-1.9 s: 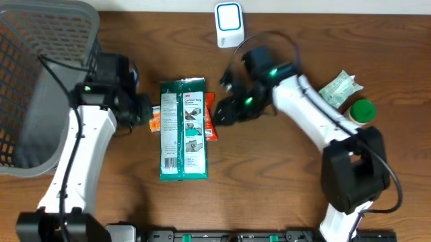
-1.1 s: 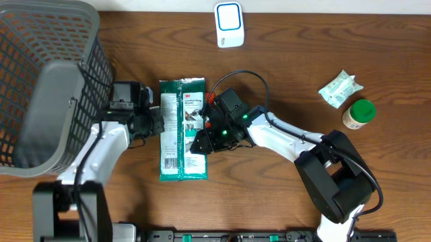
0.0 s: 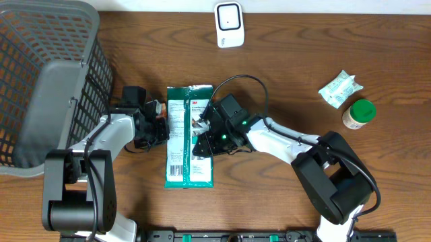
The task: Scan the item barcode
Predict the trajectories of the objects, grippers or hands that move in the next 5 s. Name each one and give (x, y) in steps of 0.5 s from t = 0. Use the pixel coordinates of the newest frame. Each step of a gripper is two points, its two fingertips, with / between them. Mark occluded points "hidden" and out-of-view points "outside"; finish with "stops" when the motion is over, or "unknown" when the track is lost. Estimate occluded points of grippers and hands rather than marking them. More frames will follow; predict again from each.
green 3M gloves package: (190, 136) (194, 136) (209, 120) (224, 84) (218, 66) (211, 48) (211, 30) (204, 24) (202, 19) (204, 16) (218, 40)
robot's left gripper: (170, 129)/(171, 129) (178, 133)/(179, 133) (163, 102)/(166, 101) (134, 94)/(147, 92) (127, 102)/(154, 97) stops
robot's right gripper: (194, 154)/(205, 152) (197, 149)/(197, 149) (215, 138)/(215, 138) (249, 100)/(249, 100) (253, 83)/(253, 83) (226, 42)/(226, 42) (223, 26)/(223, 26) (213, 15)/(213, 15) (211, 18)/(211, 18) (215, 11)/(215, 11) (214, 24)/(214, 24)

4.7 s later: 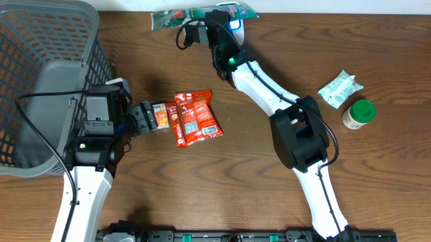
green 3M gloves package: (205, 16) (226, 56) (248, 95) (283, 114) (285, 121) (293, 121) (325, 120) stops
pale green wipes packet: (340, 89) (340, 89) (340, 89) (340, 89) (340, 89) (343, 88) (352, 85) stops
robot's left gripper: (127, 102)/(155, 97) (127, 102)/(155, 97) (127, 102)/(155, 97) (127, 102)/(155, 97) (127, 102)/(155, 97) (127, 102)/(155, 97) (127, 102)/(155, 97) (127, 102)/(155, 97) (127, 101)/(155, 95) (180, 99)/(181, 99) (192, 111)/(193, 111)
robot's right gripper: (216, 11)/(216, 11) (210, 24)/(210, 24) (253, 102)/(253, 102) (292, 124)/(299, 123) (281, 100)/(290, 98) (262, 120)/(263, 120) (300, 114)/(301, 114) (238, 85)/(258, 79) (209, 82)/(231, 75) (205, 96)/(225, 90) (201, 97)/(205, 95)

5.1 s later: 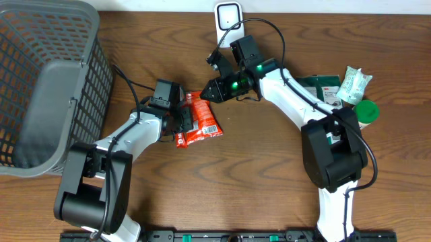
red snack bag: (199, 117) (208, 115) (211, 114) (211, 114) (212, 114) (213, 114) (213, 130) (212, 129) (211, 129) (211, 127) (215, 125)
robot's left gripper: (192, 114)/(193, 113) (191, 115)/(192, 115) (197, 97)/(200, 97) (210, 105)/(214, 105) (212, 107)/(216, 107) (212, 105)/(216, 106) (207, 110)/(213, 110) (201, 118)/(208, 118) (200, 120)/(206, 120) (200, 119)/(206, 120) (198, 110)/(206, 110)
robot's right gripper: (201, 97)/(206, 95) (205, 113)/(208, 112) (233, 102)/(246, 100) (228, 108)/(242, 109) (215, 116)/(226, 118) (218, 116)/(220, 117) (219, 138)/(225, 139) (216, 127)/(234, 131) (215, 120)/(229, 125) (212, 122)/(219, 125) (214, 121)/(215, 121)

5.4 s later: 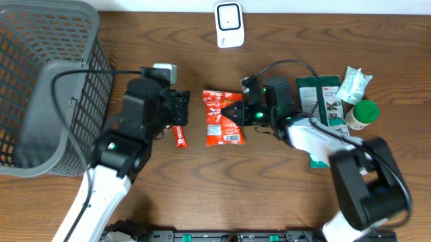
red snack bag: (224, 118) (248, 102) (238, 69) (229, 35) (220, 2) (225, 6) (226, 7) (227, 7) hidden (286, 71) (300, 105)
robot's left gripper: (184, 81)/(195, 83) (135, 97)/(151, 94) (126, 109)/(150, 102) stops
robot's right gripper: (222, 112)/(223, 112) (243, 98)/(245, 97) (243, 57)/(245, 55) (214, 4)/(215, 2) outside (215, 4)/(216, 3) (212, 5)/(214, 4) (212, 5)/(214, 4) outside (279, 62)/(281, 62) (293, 97)/(305, 98)

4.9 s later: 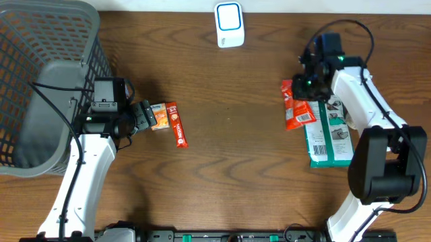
red Nescafe stick sachet: (176, 124) (176, 124) (176, 124) (176, 124) (176, 124) (176, 124) (176, 124) (176, 124) (185, 126) (201, 116) (223, 104)
robot's right gripper: (296, 94)/(297, 94) (292, 81)/(310, 83) (298, 102)/(298, 102) (279, 85)/(297, 85) (193, 114)/(206, 107) (178, 135)/(190, 129) (178, 138)/(187, 134) (176, 136)/(182, 134) (186, 138)/(186, 138) (207, 125)/(207, 125) (225, 110)/(225, 110)

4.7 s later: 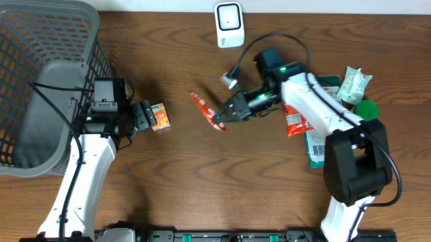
red Nescafe stick sachet: (207, 111) (233, 99) (254, 95) (254, 94) (237, 101) (209, 123) (189, 127) (188, 96) (195, 96) (209, 91) (223, 87)
robot's left gripper: (125, 111)/(153, 102) (125, 111)/(153, 102) (125, 111)/(153, 102) (125, 111)/(153, 102) (125, 112)/(153, 102) (125, 113)/(153, 104) (125, 113)/(153, 104) (125, 113)/(153, 104) (125, 113)/(153, 104) (179, 86)/(190, 88) (198, 78)/(199, 96)
robot's right gripper: (214, 120)/(214, 120) (232, 110)/(232, 110) (264, 108)/(264, 108) (262, 108)/(262, 108) (245, 116)/(245, 116) (213, 142)/(213, 142) (198, 145)/(198, 145) (200, 114)/(200, 114) (207, 113)/(207, 113) (228, 109)/(228, 109) (232, 103)/(232, 103)

